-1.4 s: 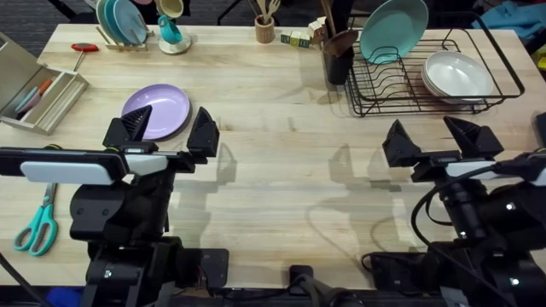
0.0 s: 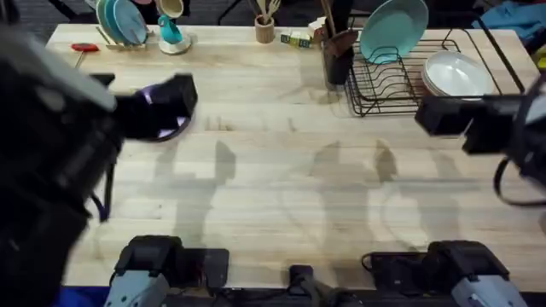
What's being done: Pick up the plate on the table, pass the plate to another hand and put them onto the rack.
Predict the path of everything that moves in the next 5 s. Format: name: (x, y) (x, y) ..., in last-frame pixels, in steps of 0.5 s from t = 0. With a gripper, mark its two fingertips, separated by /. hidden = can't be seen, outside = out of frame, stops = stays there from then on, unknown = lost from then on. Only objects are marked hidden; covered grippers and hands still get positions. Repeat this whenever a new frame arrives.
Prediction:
purple plate: (155, 112) (155, 112) (155, 112) (155, 112) (155, 112) (155, 112) (154, 112) (156, 107) (162, 94) (167, 81) (185, 66)
robot's left gripper: (112, 73)/(173, 72) (121, 41)/(179, 42) (124, 45)/(179, 45) (57, 78)/(113, 63) (42, 101)/(89, 80) (79, 116)/(116, 98) (97, 129)/(130, 111) (107, 124)/(125, 114) (123, 114)/(123, 114) (127, 80)/(127, 80) (145, 55)/(145, 55)
robot's right gripper: (431, 93)/(488, 92) (436, 42)/(496, 40) stops

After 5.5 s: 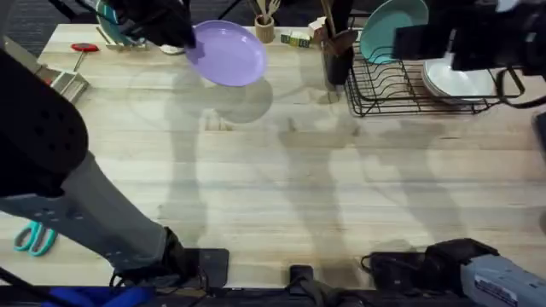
purple plate: (225, 54) (251, 64) (267, 73) (268, 80) (269, 85) (267, 88) (272, 99) (288, 105) (317, 106) (393, 84) (450, 67)
robot's left gripper: (191, 42)/(191, 42) (226, 46)/(226, 46) (231, 61)/(231, 61) (236, 62)/(236, 62) (236, 62)/(236, 62) (234, 62)/(234, 62) (221, 68)/(255, 55) (221, 68)/(255, 55) (200, 51)/(234, 33) (186, 46)/(219, 26) (186, 46)/(219, 25)
robot's right gripper: (400, 39)/(454, 37) (339, 37)/(391, 23) (311, 51)/(359, 42) (296, 62)/(338, 73) (295, 79)/(323, 89) (307, 83)/(307, 83) (307, 84)/(307, 84) (315, 81)/(315, 81) (352, 75)/(352, 75) (439, 39)/(439, 39) (489, 26)/(489, 26)

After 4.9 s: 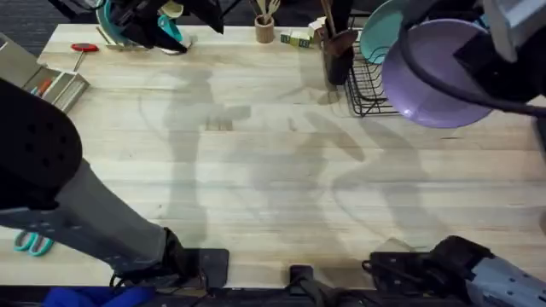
purple plate: (442, 73) (481, 42) (486, 15) (458, 8) (433, 11) (416, 15) (406, 21) (401, 33) (397, 37) stops
robot's right gripper: (480, 28)/(480, 28) outside outside outside outside outside outside (420, 6)/(420, 6) (407, 29)/(419, 5) (403, 38)/outside (419, 11)/outside

